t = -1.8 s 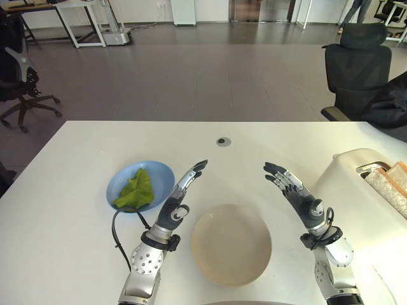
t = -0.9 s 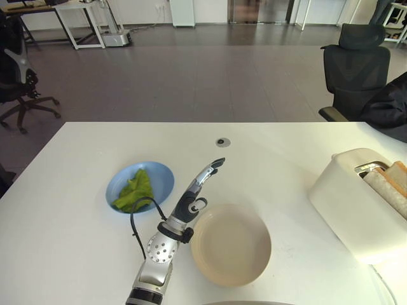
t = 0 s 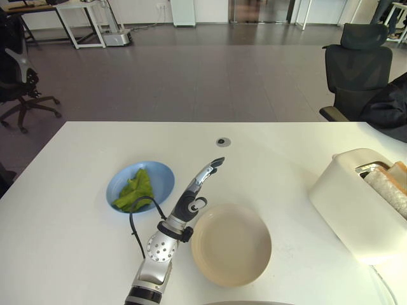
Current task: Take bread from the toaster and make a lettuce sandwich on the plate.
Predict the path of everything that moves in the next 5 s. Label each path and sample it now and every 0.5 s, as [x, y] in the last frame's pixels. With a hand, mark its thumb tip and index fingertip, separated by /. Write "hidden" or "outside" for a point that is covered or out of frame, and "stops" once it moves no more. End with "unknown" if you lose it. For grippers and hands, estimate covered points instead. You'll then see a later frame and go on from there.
white bread slice: [402, 182] [402, 182] [401, 169] [360, 166] [260, 208] [237, 223] [234, 232] [230, 240] [231, 243] stops
left robot hand: [204, 200]/[224, 158] [202, 200]/[221, 158] [198, 199]/[217, 157] [184, 198]/[197, 155] [161, 198]/[162, 155] [155, 200]/[150, 161] [154, 203]/[144, 168] [153, 205]/[139, 176] [142, 205]/[130, 181] [131, 204]/[124, 186] [130, 203]/[129, 187]
right robot hand: outside outside outside outside [258, 209]/[249, 193] [256, 229]/[241, 208] [253, 254]/[232, 227] [251, 280]/[222, 246] [251, 270]/[218, 230] [251, 256]/[216, 210] [252, 256]/[217, 211]

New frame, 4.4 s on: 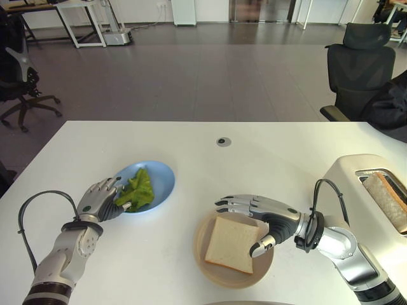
white bread slice: [385, 205] [385, 205] [385, 205] [385, 205] [385, 205] [385, 205] [385, 205] [385, 205] [383, 205] [382, 204] [377, 176]
green lettuce leaf: [136, 192] [138, 194] [145, 193] [207, 234] [223, 246] [224, 248] stops
left robot hand: [131, 204]/[123, 186] [130, 203]/[128, 187] [135, 196]/[135, 181] [193, 233]/[198, 217] [212, 241]/[217, 218] [218, 237]/[221, 206] [220, 229]/[225, 190] [217, 214]/[230, 166] [209, 210]/[219, 162] [201, 205]/[208, 158] [199, 207]/[204, 158]
right robot hand: [251, 255]/[216, 210] [252, 256]/[217, 211] [254, 246]/[222, 201] [264, 224]/[237, 185] [272, 226]/[243, 187] [279, 234]/[246, 192] [283, 238]/[247, 195] outside outside [380, 198]/[384, 183] [390, 165]/[393, 152]
human hand on the left: outside outside outside outside outside outside outside [43, 76]/[39, 80] [101, 67]/[98, 72] [158, 58]/[156, 64] [162, 48]/[160, 54]
human hand on the right: outside outside outside outside outside outside [33, 42]/[37, 47] [102, 43]/[107, 48] [161, 41]/[164, 46] [219, 38]/[221, 44] [223, 32]/[224, 38]

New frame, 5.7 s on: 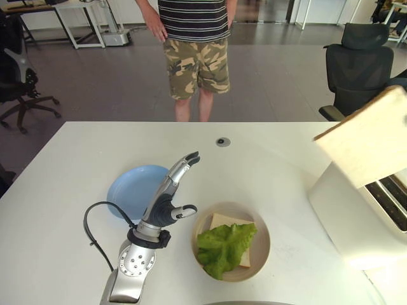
white bread slice: [230, 240] [230, 240] [230, 240] [230, 240] [233, 239] [233, 228] [233, 220] [231, 208] [235, 180] [238, 166] [238, 166]
white bread slice: [371, 137] [308, 184] [245, 230] [233, 240] [235, 237] [235, 226] [234, 218] [232, 206] [236, 177] [239, 163] [239, 163]
green lettuce leaf: [225, 248] [225, 249] [225, 250] [225, 250] [228, 249] [229, 237] [230, 228] [228, 216] [231, 186] [235, 172] [235, 172]
beige plate: [231, 241] [231, 241] [231, 241] [231, 241] [234, 240] [235, 230] [235, 222] [231, 209] [235, 181] [238, 167] [238, 167]
left robot hand: [196, 209]/[200, 158] [198, 227]/[204, 169] [201, 245]/[208, 180] [211, 289]/[230, 227] [218, 300]/[238, 246] [222, 281]/[238, 230] [204, 267]/[213, 237] [200, 253]/[204, 243] [220, 217]/[222, 209] [214, 208]/[219, 191] [200, 229]/[215, 179]
right robot hand: [404, 120]/[406, 108] [326, 164]/[323, 153] [247, 207]/[240, 198] [231, 216]/[224, 207] [230, 215]/[224, 206] [269, 232]/[242, 207] [298, 256]/[272, 234] [275, 249]/[270, 242] [254, 217]/[251, 210] [261, 211]/[252, 197] [294, 217]/[258, 180]
human hand on the left: [166, 34]/[164, 41] [169, 22]/[169, 29] [171, 11]/[174, 17] [172, 8]/[175, 15] [171, 8]/[175, 16] [171, 8]/[175, 16] [171, 9]/[176, 17] [172, 13]/[178, 21] [175, 11]/[180, 20] [178, 9]/[184, 18] [176, 19]/[182, 28]
human hand on the right: [228, 23]/[228, 29] [225, 14]/[225, 20] [222, 4]/[221, 11] [222, 3]/[221, 9] [222, 3]/[220, 9] [221, 3]/[219, 10] [222, 3]/[220, 10] [224, 8]/[221, 16] [227, 8]/[225, 16] [232, 6]/[230, 14] [233, 9]/[231, 17]

